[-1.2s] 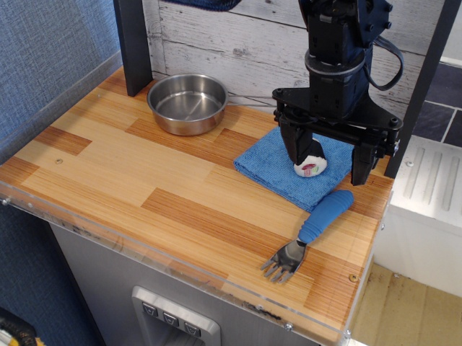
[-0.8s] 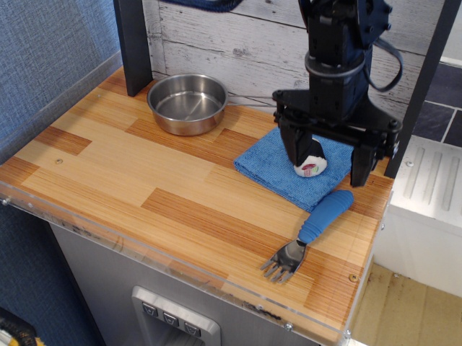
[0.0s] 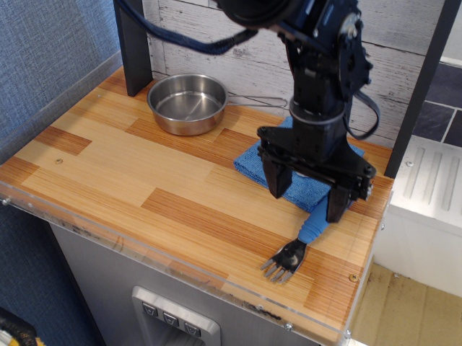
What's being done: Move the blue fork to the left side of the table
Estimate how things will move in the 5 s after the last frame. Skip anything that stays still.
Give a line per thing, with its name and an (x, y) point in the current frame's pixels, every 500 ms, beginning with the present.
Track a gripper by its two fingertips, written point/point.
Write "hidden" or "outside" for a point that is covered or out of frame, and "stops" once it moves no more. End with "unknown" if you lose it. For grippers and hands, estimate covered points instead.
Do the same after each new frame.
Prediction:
blue-handled fork: (311, 234) (311, 234) (312, 234) (314, 238) (332, 203) (306, 145) (233, 126) (158, 119) (102, 117) (94, 133) (93, 147)
black robot gripper: (277, 197)/(332, 222) (285, 229)/(337, 258) (294, 238)/(327, 256) (299, 246)/(323, 258) (317, 209)/(345, 220) (291, 152)/(319, 160) (219, 135)/(246, 140) (145, 129)/(171, 132) (89, 128)/(114, 130) (81, 145)/(105, 146) (82, 158)/(104, 159)

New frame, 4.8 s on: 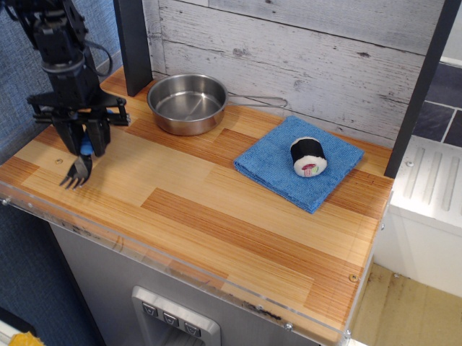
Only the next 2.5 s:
blue-handled fork: (89, 143) (100, 152) (113, 156) stops
black robot gripper: (77, 154)/(100, 156) (89, 163)/(111, 164) (100, 169)/(140, 167) (97, 171)/(148, 169) (86, 137)/(142, 132) (81, 116)/(139, 110)

